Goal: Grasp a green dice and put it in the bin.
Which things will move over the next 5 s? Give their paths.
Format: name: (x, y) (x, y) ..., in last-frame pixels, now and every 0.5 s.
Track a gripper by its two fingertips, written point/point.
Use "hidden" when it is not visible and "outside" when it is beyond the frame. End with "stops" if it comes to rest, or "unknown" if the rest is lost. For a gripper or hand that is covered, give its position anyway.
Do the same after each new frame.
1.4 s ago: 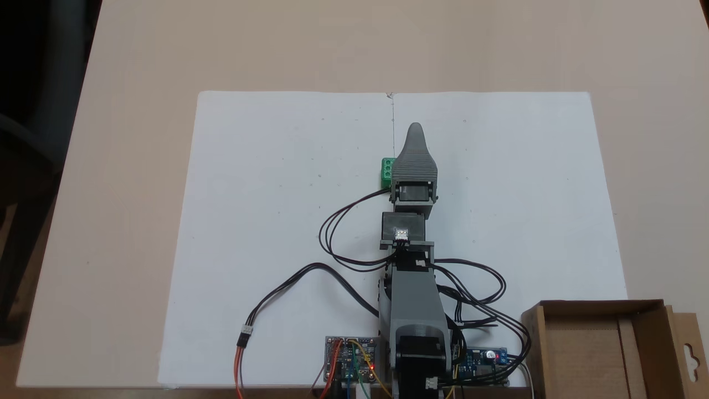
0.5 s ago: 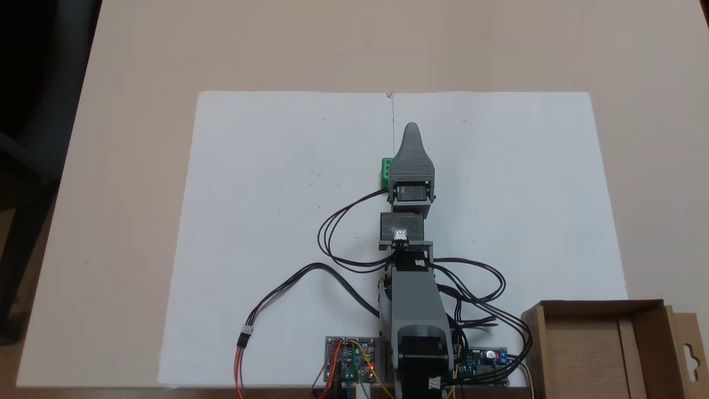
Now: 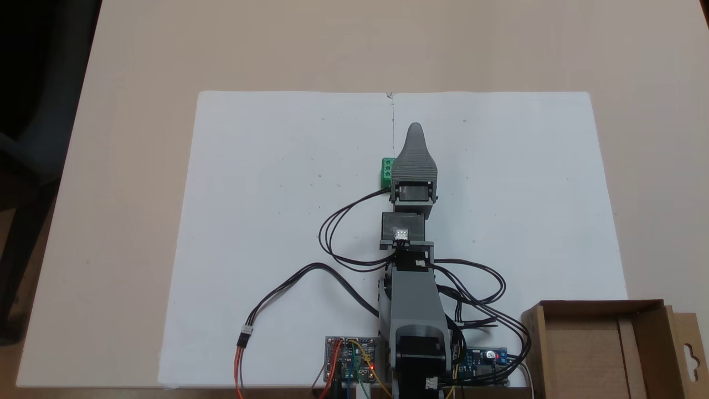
gripper: (413, 127)/(407, 142) (431, 80)/(423, 91) (437, 37)/(428, 67) (433, 54)/(424, 98) (420, 85)/(417, 130) (415, 85)/(414, 128) (400, 100)/(404, 141) (395, 116)/(400, 155) (391, 118)/(396, 156) (390, 119)/(395, 157) (388, 125)/(393, 161)

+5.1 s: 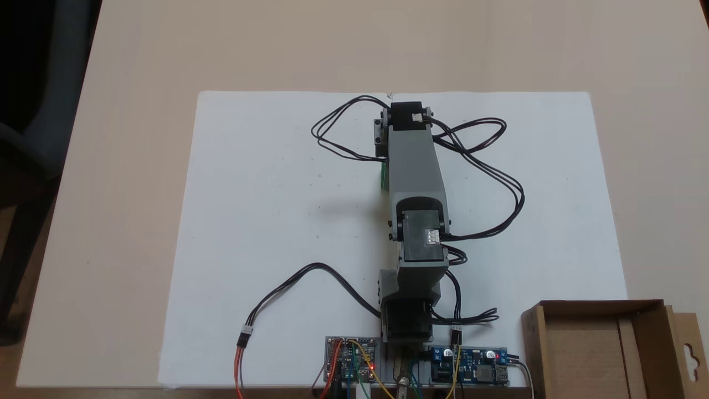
green dice: (394, 173) hidden hidden hidden hidden hidden hidden hidden hidden (603, 339) (602, 374)
gripper: (388, 126)/(393, 161) (387, 131)/(392, 166) (386, 131)/(390, 165) (384, 138)/(388, 165) (384, 150)/(388, 168) (397, 116)/(400, 135) (526, 96)/(515, 116) (655, 244)/(626, 243) (664, 328)/(636, 318) (682, 344)/(632, 323) outside/(664, 251)

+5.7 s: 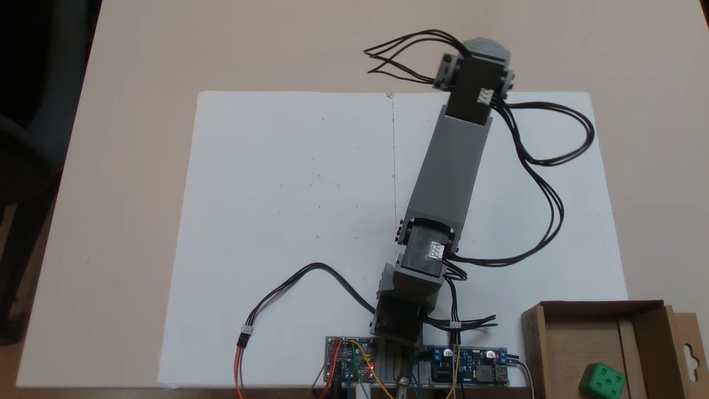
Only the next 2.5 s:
gripper: (480, 17)/(464, 63) (406, 79)/(402, 120) (421, 75)/(414, 112) (427, 40)/(419, 73) (420, 95)/(412, 123) (417, 131)/(409, 152)

